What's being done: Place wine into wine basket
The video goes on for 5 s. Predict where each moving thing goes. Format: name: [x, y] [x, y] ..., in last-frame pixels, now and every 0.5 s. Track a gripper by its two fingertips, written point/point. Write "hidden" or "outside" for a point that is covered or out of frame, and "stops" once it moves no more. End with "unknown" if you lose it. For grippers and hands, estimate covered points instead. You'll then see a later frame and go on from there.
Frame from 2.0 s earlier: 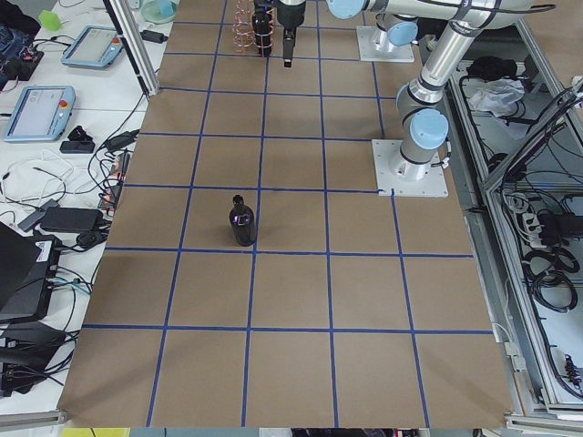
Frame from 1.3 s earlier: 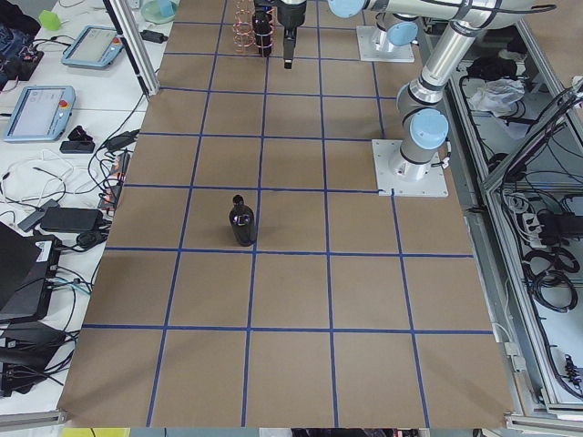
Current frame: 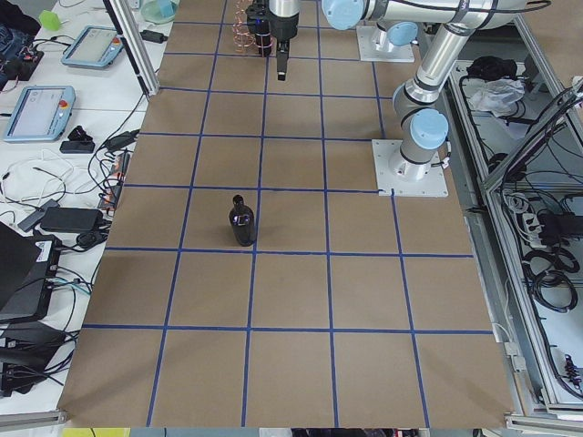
dark wine bottle: [242, 223] [242, 223] [242, 223] [242, 223] [242, 223] [242, 223] [242, 223] [242, 223] [242, 223] [240, 210] [236, 187]
robot's left gripper: [282, 80]/[283, 61] [263, 121]/[263, 99] [251, 162]/[250, 138] [252, 181]/[251, 155] [244, 191]/[244, 165] [229, 209]/[230, 183] [230, 218]/[231, 192] [234, 219]/[235, 193] [237, 216]/[238, 198] [241, 212]/[241, 203] [239, 202]/[239, 193]

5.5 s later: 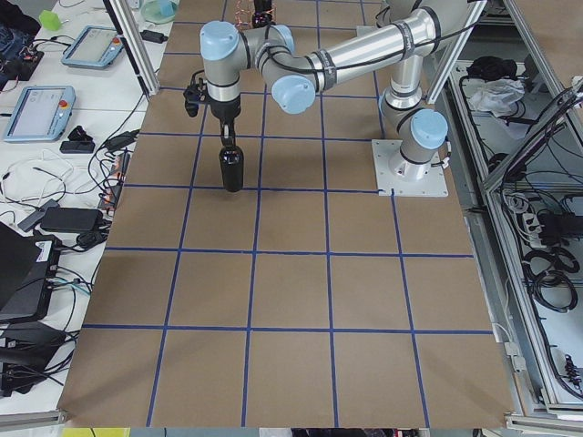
dark wine bottle: [231, 165] [257, 129] [279, 105] [295, 107] [303, 108] [305, 109] [308, 109] stops
robot's left gripper: [230, 148]/[231, 140] [252, 104]/[252, 98] [280, 88]/[281, 82] [296, 91]/[297, 85] [303, 93]/[303, 87] [303, 95]/[304, 88] [301, 89]/[302, 73] [289, 84]/[287, 65] [275, 111]/[269, 92] [277, 120]/[271, 101] [278, 117]/[272, 98]
robot's right gripper: outside outside outside outside outside outside outside outside outside outside [282, 17]/[284, 5]

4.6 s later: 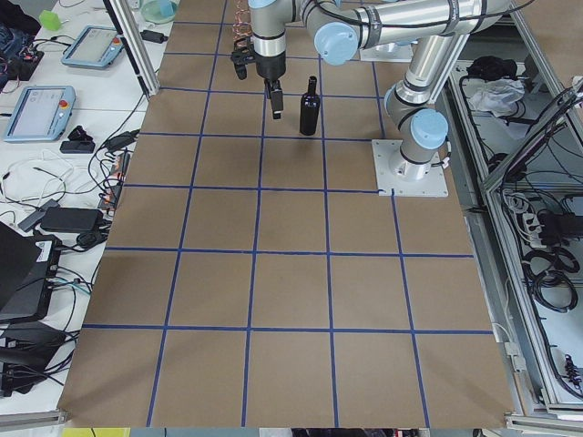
robot's right gripper: outside [285, 27]/[287, 15] [295, 57]/[296, 43] [302, 76]/[304, 63] [308, 89]/[310, 75] [312, 96]/[314, 81] [312, 96]/[313, 85] stops

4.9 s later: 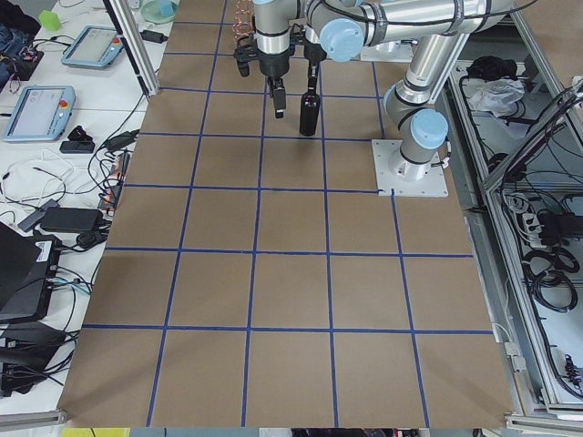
dark wine bottle: [311, 109] [304, 76] [298, 43] [293, 16] hidden hidden hidden hidden hidden hidden hidden
robot's left gripper: [280, 118]/[274, 99] [279, 118]/[274, 99] [276, 112]/[272, 93] [274, 92]/[271, 73] [279, 77]/[277, 58] [283, 76]/[283, 57] stops
robot's right gripper: [310, 93]/[310, 88] [308, 79]/[308, 74] [302, 33]/[303, 28] outside outside outside outside outside outside outside outside

